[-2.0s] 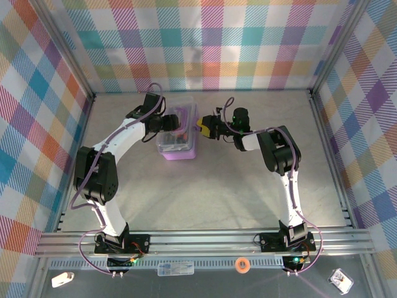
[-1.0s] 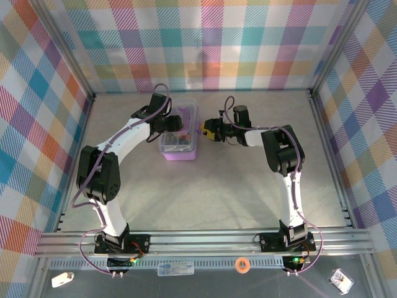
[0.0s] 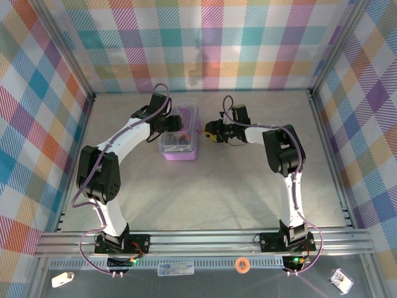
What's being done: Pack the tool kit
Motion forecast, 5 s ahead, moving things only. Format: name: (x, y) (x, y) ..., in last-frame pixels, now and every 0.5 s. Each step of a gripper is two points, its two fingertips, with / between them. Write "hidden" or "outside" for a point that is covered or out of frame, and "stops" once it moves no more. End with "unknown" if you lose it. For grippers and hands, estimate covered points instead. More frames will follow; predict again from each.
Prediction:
purple toolbox with clear lid: (180, 129) (180, 129) (180, 130) (181, 130) (185, 130) (188, 130) (194, 133) (199, 137) stops
robot's left gripper: (165, 130)/(178, 129) (165, 130)/(178, 129) (165, 130)/(179, 129) (167, 130)/(180, 129) (168, 129)/(182, 129) (173, 130)/(187, 128) (179, 129)/(194, 129) (182, 136)/(201, 136) (179, 137)/(201, 137) (149, 124)/(174, 124) (134, 146)/(158, 147)
robot's right gripper: (202, 131)/(206, 136) (203, 132)/(207, 136) (200, 130)/(204, 135) (199, 131)/(203, 136) (213, 129)/(220, 135) (236, 127)/(244, 133) (240, 123)/(249, 129) (242, 124)/(251, 130) (243, 124)/(253, 130) (243, 118)/(259, 124) (249, 134)/(270, 133)

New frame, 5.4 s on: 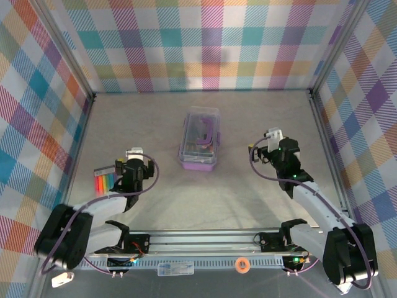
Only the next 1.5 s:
robot's left gripper: (124, 159)/(147, 159) (123, 149)/(145, 146) stops
robot's right gripper: (253, 145)/(275, 139) (257, 152)/(278, 149) (264, 142)/(284, 142) (263, 142)/(283, 142)

